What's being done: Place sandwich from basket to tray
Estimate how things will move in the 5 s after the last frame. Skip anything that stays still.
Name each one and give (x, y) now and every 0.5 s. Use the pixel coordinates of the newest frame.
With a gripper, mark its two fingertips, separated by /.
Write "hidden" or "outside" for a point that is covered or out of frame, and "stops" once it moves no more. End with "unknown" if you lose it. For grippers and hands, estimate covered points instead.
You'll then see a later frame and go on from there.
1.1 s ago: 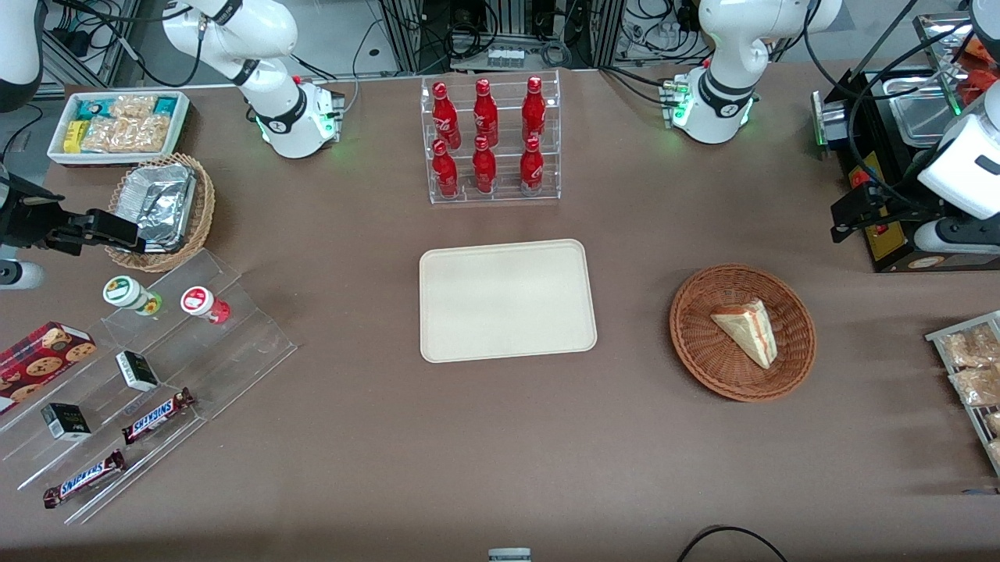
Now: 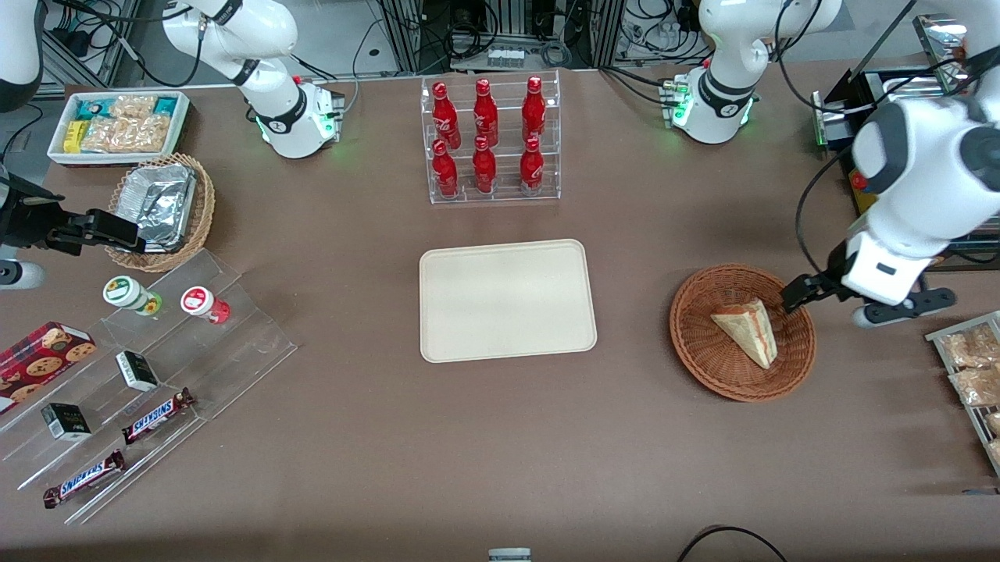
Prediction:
triangular sandwich: (748, 331) (748, 331) (748, 331) (748, 331) (748, 331) (743, 327) (737, 322) (706, 318) (594, 315) (536, 309) (506, 301)
gripper: (788, 309)/(836, 297) (766, 314)/(802, 294) (749, 327)/(781, 305) (742, 329)/(774, 307) (736, 327)/(768, 305) (734, 325)/(752, 313) (754, 314)/(763, 309) (703, 293)/(711, 291) (578, 285)/(586, 284) (516, 276)/(524, 275) (503, 276)/(510, 276)

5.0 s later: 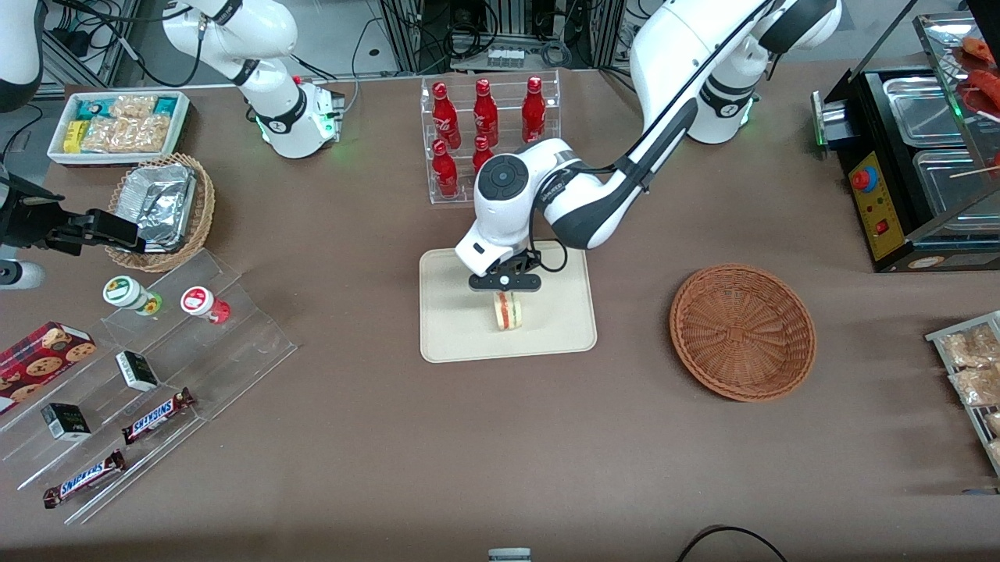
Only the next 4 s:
gripper: (503, 276)/(510, 276) (501, 276)/(508, 276) (493, 278)/(513, 278) (497, 283)/(540, 280) (569, 286)/(619, 272) (661, 262)/(717, 250) (755, 240)/(817, 233) (825, 231)/(888, 227) (833, 231)/(897, 227)

